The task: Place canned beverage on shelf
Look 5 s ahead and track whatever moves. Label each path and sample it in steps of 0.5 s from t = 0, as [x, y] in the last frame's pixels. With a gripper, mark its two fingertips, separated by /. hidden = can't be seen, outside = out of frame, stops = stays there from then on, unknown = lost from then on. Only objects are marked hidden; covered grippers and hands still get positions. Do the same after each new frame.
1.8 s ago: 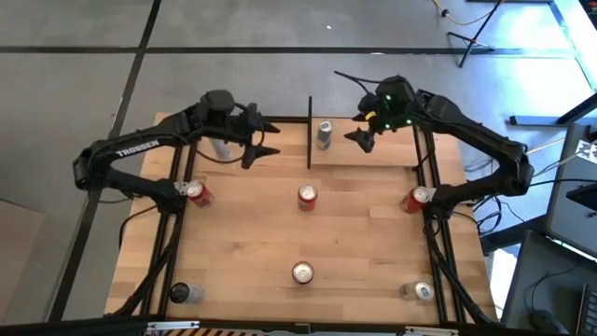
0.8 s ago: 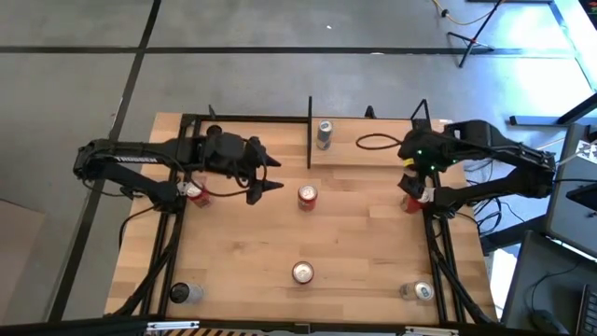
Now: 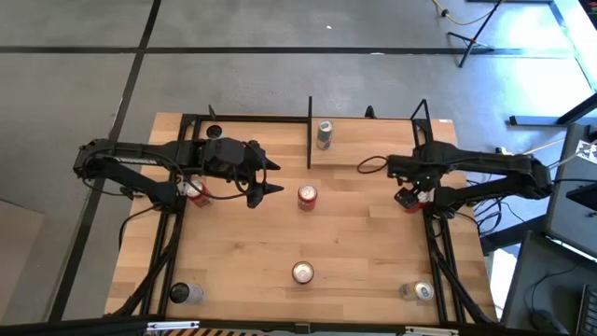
red soda can: [414, 200] [417, 202] [403, 211] [387, 207] [376, 204] [375, 204] [373, 203] [371, 201] stops
robot's left gripper: [280, 170]/[283, 188] [280, 170]/[283, 188] [280, 170]/[283, 187] [280, 170]/[284, 187] [282, 172]/[286, 188] [330, 189]/[334, 207] [362, 203]/[367, 219] [359, 190]/[365, 205] [353, 192]/[359, 206] [353, 203]/[358, 218] [355, 204]/[359, 219]
robot's right gripper: [410, 198]/[424, 185] [413, 204]/[425, 190] [400, 208]/[411, 201] [381, 205]/[395, 199] [376, 200]/[391, 187] [397, 198]/[412, 184] [388, 201]/[403, 188] [380, 205]/[394, 192] [385, 212]/[398, 197] [385, 196]/[400, 182] [384, 198]/[400, 185]

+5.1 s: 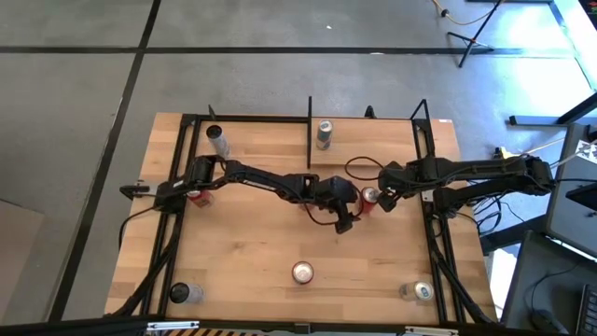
red soda can: [368, 200] [362, 199] [355, 203] [358, 204] [358, 204] [358, 204] [358, 203] [358, 203] [354, 198] [354, 149] [354, 140]
robot's left gripper: [356, 204]/[359, 219] [354, 199]/[358, 215] [347, 196]/[352, 211] [347, 199]/[350, 215] [337, 186]/[340, 205] [315, 192]/[318, 209] [302, 196]/[306, 212] [302, 195]/[306, 210] [298, 182]/[300, 197] [283, 151]/[287, 166] [281, 147]/[287, 161]
robot's right gripper: [384, 198]/[400, 186] [376, 196]/[392, 184] [368, 206]/[382, 194] [371, 209]/[380, 194] [367, 205]/[375, 188] [364, 194]/[368, 174] [354, 208]/[359, 188] [355, 209]/[361, 191] [352, 200]/[356, 186] [351, 151]/[358, 140] [350, 139]/[357, 129]

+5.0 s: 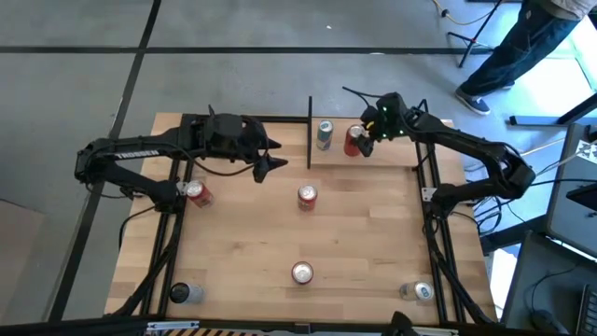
red soda can: [307, 198] [307, 198] [307, 198] [307, 198] [307, 198] [307, 198] [307, 198] [307, 198] [307, 205] [307, 210] [308, 211]
robot's left gripper: [281, 147]/[287, 161] [281, 146]/[287, 160] [280, 146]/[287, 160] [281, 148]/[286, 162] [270, 159]/[273, 175] [279, 180]/[282, 195] [281, 181]/[286, 195] [291, 175]/[296, 188] [295, 183]/[298, 197] [295, 198]/[297, 213] [294, 198]/[296, 212]
robot's right gripper: [350, 139]/[357, 129] [348, 137]/[355, 128] [343, 136]/[349, 126] [346, 135]/[355, 121] [344, 160]/[351, 143] [329, 207]/[334, 186] [327, 220]/[335, 202] [314, 203]/[324, 187] [315, 202]/[324, 186] [318, 210]/[324, 192] [309, 221]/[312, 201]

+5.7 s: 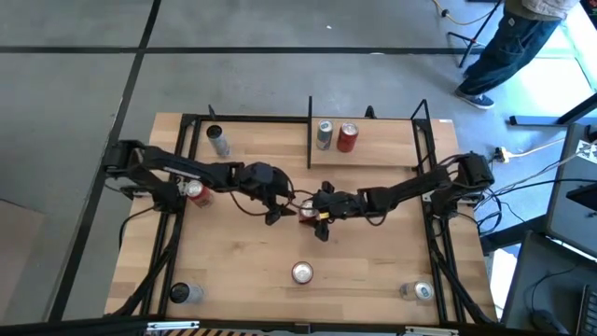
red soda can: [309, 212] [335, 184] [361, 156] [377, 138] [372, 139] [367, 139] [368, 138] [368, 138] hidden [368, 138] [368, 138]
robot's left gripper: [296, 199]/[296, 214] [279, 178]/[281, 194] [278, 167]/[281, 182] [277, 163]/[282, 176] [277, 159]/[282, 173] [277, 158]/[282, 172] [277, 157]/[282, 173] [262, 160]/[266, 177] [228, 161]/[235, 176] [233, 164]/[243, 182] [241, 160]/[253, 177]
robot's right gripper: [300, 219]/[303, 204] [328, 186]/[334, 172] [358, 153]/[365, 141] [371, 142]/[378, 130] [362, 140]/[368, 130] [359, 139]/[365, 129] [360, 136]/[369, 122] [352, 135]/[360, 120] [330, 178]/[335, 159] [322, 200]/[324, 180] [330, 196]/[334, 175]

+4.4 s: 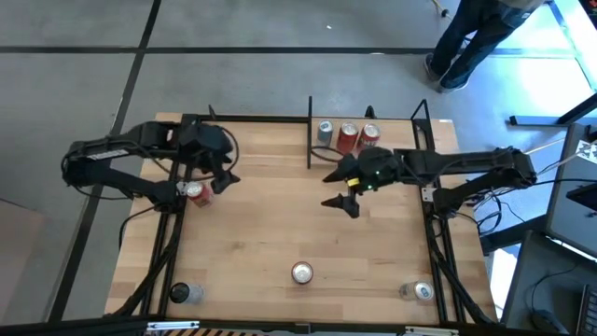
gray can with black top: hidden hidden hidden [218, 142] [219, 142] [224, 145] [240, 158] [265, 180] [276, 201] [276, 213] [276, 215]
robot's left gripper: [231, 164]/[240, 180] [240, 164]/[252, 181] [217, 135]/[235, 148] [200, 123]/[219, 136] [207, 128]/[222, 141] [214, 139]/[221, 146] [232, 146]/[237, 156] [256, 168]/[258, 179] [269, 190]/[268, 202] [270, 201]/[264, 213] [275, 199]/[265, 216]
robot's right gripper: [322, 202]/[324, 182] [329, 195]/[333, 175] [331, 196]/[335, 177] [329, 195]/[334, 175] [328, 189]/[335, 169] [326, 183]/[335, 162] [330, 196]/[335, 176] [330, 201]/[335, 181] [325, 212]/[326, 193] [311, 215]/[314, 197] [310, 216]/[313, 199]

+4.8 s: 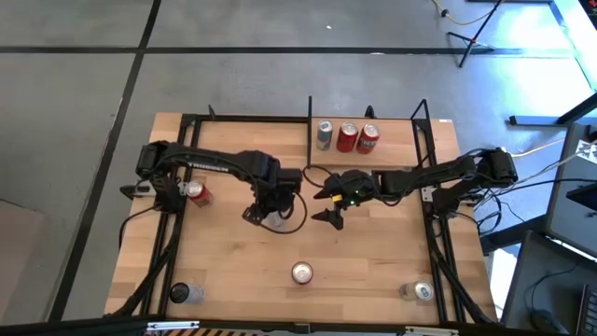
gray can with black top: [276, 216] [277, 215] [277, 215] [278, 215] [281, 214] [284, 213] [286, 213] [283, 214] [283, 214] [284, 210] [302, 193]
robot's left gripper: [274, 201]/[266, 214] [267, 196]/[261, 216] [263, 196]/[264, 213] [268, 194]/[269, 211] [271, 208]/[268, 225] [263, 201]/[262, 218] [275, 209]/[271, 226] [274, 211]/[270, 228] [269, 210]/[265, 227] [267, 212]/[264, 228] [258, 209]/[255, 225]
robot's right gripper: [311, 216]/[314, 199] [310, 225]/[310, 207] [292, 247]/[290, 228] [275, 249]/[275, 231] [283, 240]/[286, 222] [288, 237]/[291, 219] [286, 225]/[292, 206] [286, 225]/[291, 206] [280, 220]/[283, 200] [274, 218]/[277, 201] [292, 195]/[296, 182]

